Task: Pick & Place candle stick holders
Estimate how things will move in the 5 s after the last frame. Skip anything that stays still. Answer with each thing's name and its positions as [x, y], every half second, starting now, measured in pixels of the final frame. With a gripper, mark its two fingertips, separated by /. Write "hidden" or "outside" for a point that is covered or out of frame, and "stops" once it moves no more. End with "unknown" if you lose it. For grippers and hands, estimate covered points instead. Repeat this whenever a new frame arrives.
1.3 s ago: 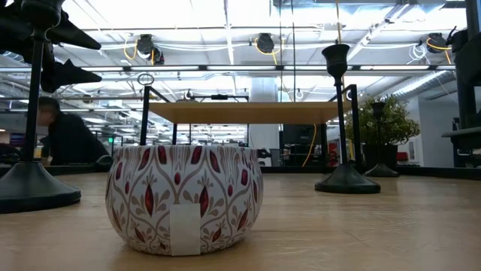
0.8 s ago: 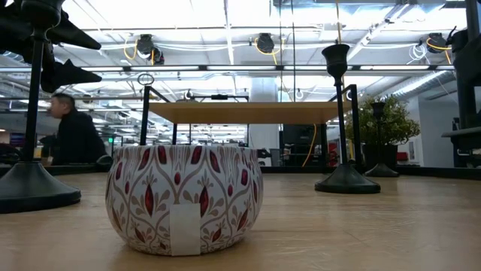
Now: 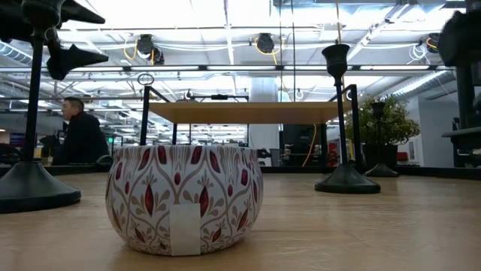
pink patterned round candle holder: hidden hidden hidden [280, 6] [255, 44] [241, 53] [240, 59] stops
robot's left gripper: [110, 58]/[105, 22] [111, 53]/[106, 15] [115, 33]/outside [136, 36]/outside [153, 19]/outside [181, 32]/[197, 12] [218, 40]/[231, 30] [228, 54]/[240, 47] [230, 59]/[241, 52] [234, 63]/[243, 57] [241, 59]/[250, 56]
robot's right gripper: outside [448, 30]/[448, 30] outside [285, 19]/[285, 19] [261, 58]/[261, 58] [246, 64]/[246, 64] [249, 68]/[249, 68] [250, 70]/[250, 70] [249, 69]/[249, 69] [248, 68]/[248, 68] [251, 72]/[251, 72]

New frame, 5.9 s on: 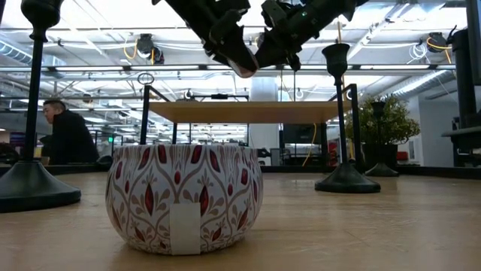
pink patterned round candle holder: [243, 61] [243, 61] [242, 60] [242, 59] [241, 59] [240, 59] [239, 61] [238, 62] [232, 65] [219, 68] [195, 72]
robot's left gripper: [247, 72]/[255, 69] [248, 71]/[255, 69] [247, 70]/[255, 68] [247, 70]/[255, 69] [248, 69]/[256, 68] [248, 69]/[256, 68] [247, 71]/[253, 71] [245, 72]/[252, 72] [237, 76]/[247, 76] [218, 80]/[238, 74] [191, 84]/[216, 81]
robot's right gripper: [250, 71]/[250, 71] [250, 71]/[250, 71] [250, 70]/[250, 70] [250, 70]/[250, 70] [249, 69]/[249, 69] [249, 69]/[249, 69] [249, 70]/[249, 70] [250, 70]/[250, 71] [263, 66]/[265, 69] [290, 50]/[291, 52] [292, 51]/[293, 53]

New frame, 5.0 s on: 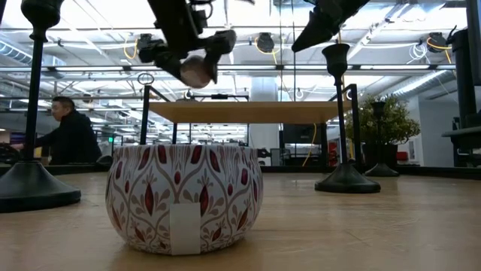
pink patterned round candle holder: [195, 72] [187, 84] [180, 93] [177, 92] [175, 92] stops
robot's left gripper: [191, 84]/[216, 81] [177, 96]/[203, 98] [169, 101]/[198, 106] [167, 94]/[197, 98] [168, 81]/[195, 85] [180, 65]/[207, 53] [170, 74]/[192, 65] [180, 88]/[187, 87] [183, 90]/[183, 90] [184, 86]/[184, 86] [192, 26]/[193, 25]

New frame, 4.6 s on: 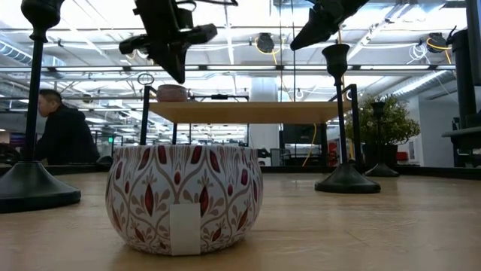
robot's left gripper: [183, 82]/[184, 82] [191, 14]/[192, 13] [176, 11]/[177, 10] [159, 12]/[159, 12] [115, 23]/[116, 23] [86, 40]/[86, 39] [77, 46]/[77, 44] [71, 46]/[70, 43] outside outside outside
robot's right gripper: [291, 49]/[291, 51] [293, 52]/[293, 53] [297, 55]/[297, 56] [296, 23]/[291, 27] outside outside outside outside outside outside outside

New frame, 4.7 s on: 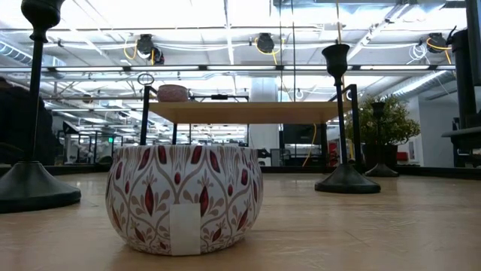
robot's left gripper: outside outside outside [211, 70]/[226, 45] [218, 100]/[235, 70] [214, 132]/[228, 113] [215, 133]/[229, 114] [197, 134]/[200, 114] [196, 135]/[199, 116] [211, 138]/[220, 125] [188, 157]/[187, 149]

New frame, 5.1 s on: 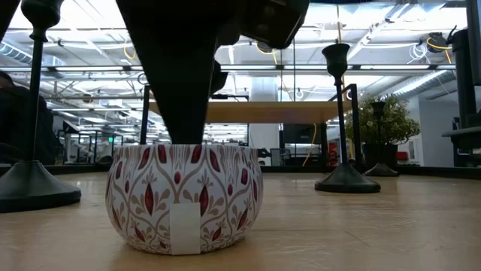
white candle holder with red floral pattern: [184, 199] [198, 186] [211, 172] [225, 146] [242, 68] [245, 30] [217, 65] [206, 82] [205, 96] stops
robot's left gripper: [187, 159]/[186, 151] [199, 175]/[200, 170] [212, 177]/[213, 175] [224, 175]/[224, 175] [247, 83]/[247, 83] [240, 39]/[240, 39] [204, 72]/[204, 72] [203, 85]/[203, 85] [199, 98]/[199, 98] [200, 98]/[202, 98] [204, 56]/[210, 52]

